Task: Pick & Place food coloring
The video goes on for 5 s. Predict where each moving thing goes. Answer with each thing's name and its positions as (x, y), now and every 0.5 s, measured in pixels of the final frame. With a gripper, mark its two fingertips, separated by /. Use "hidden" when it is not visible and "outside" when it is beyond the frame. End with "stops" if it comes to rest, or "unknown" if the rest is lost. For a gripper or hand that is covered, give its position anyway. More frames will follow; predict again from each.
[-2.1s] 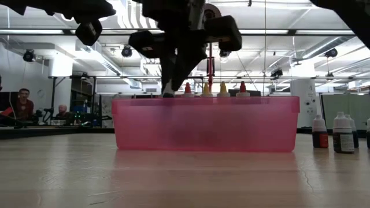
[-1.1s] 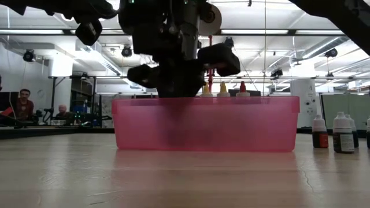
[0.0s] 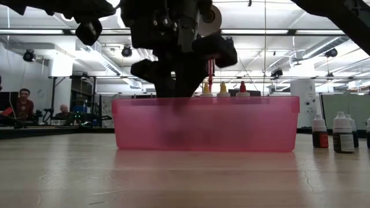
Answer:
robot's right gripper: (177, 112)/(165, 113) (196, 80)/(188, 84) (212, 56)/(204, 62) (222, 4)/(214, 13) (265, 2)/(257, 10) (301, 39)/(294, 43) (320, 78)/(309, 82) (333, 100)/(310, 105) (327, 105)/(304, 110) (332, 130)/(309, 132) (333, 132)/(310, 134)

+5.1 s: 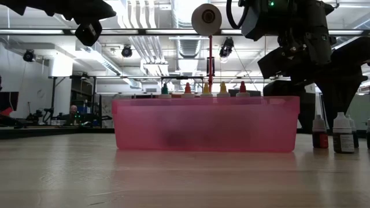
red-label food coloring bottle: (320, 132) (320, 132) (320, 126) (310, 98) (265, 83) (220, 68) (195, 72) (185, 89) (175, 96) (177, 107) (175, 117)
robot's right gripper: (333, 132)/(310, 134) (329, 132)/(312, 133) (323, 132)/(317, 132) (314, 86)/(309, 88) (252, 34)/(248, 37) (220, 48)/(217, 50) (194, 70)/(191, 71) (188, 88)/(183, 89) (179, 93)/(174, 94) (184, 107)/(179, 107) (179, 110)/(173, 109)

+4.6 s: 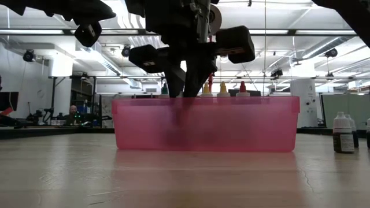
red-label food coloring bottle: (179, 110) (174, 119) (175, 130) (173, 131) stops
robot's right gripper: (184, 108)/(179, 108) (178, 112)/(172, 112) (178, 122)/(173, 121) (184, 132)/(178, 131) (175, 125)/(165, 124) (175, 125)/(164, 124) (175, 121)/(162, 119) (169, 85)/(158, 86) (209, 80)/(199, 84) (237, 55)/(230, 61) (257, 9)/(250, 16)

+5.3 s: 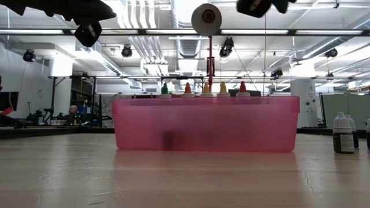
white-label food coloring bottle: (343, 133) (343, 133) (343, 133) (343, 133) (343, 133) (343, 133) (343, 133) (343, 133) (346, 133) (324, 73) (258, 45)
robot's right gripper: (292, 3)/(285, 10) (314, 35)/(306, 42) (360, 61)/(330, 73) (366, 72)/(324, 82) (365, 93)/(323, 101) (369, 131)/(328, 134) (365, 133)/(330, 136) (356, 133)/(333, 135) (349, 133)/(338, 134) (336, 75)/(326, 78) (255, 39)/(249, 42)

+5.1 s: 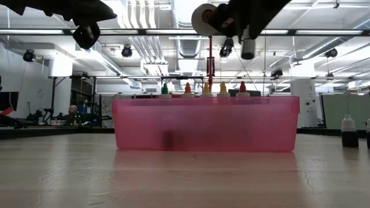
white-label food coloring bottle: (248, 42) (212, 64) (190, 96) (191, 118) (189, 131) stops
robot's right gripper: (250, 39)/(245, 43) (210, 56)/(206, 58) (189, 89)/(186, 91) (190, 113)/(187, 113) (190, 125)/(187, 125) (189, 125)/(183, 124) (189, 125)/(184, 124) (185, 115)/(178, 115) (192, 88)/(184, 90) (202, 30)/(196, 36) (260, 30)/(253, 36)

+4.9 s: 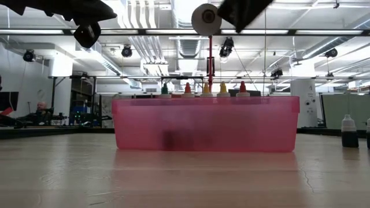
robot's right gripper: (245, 25)/(238, 31) (296, 50)/(290, 54) (327, 74)/(320, 77) (333, 78)/(322, 84) (342, 71)/(321, 81) (369, 68)/(336, 84) outside/(352, 111) outside/(346, 123) outside/(366, 129) outside/(369, 136) outside

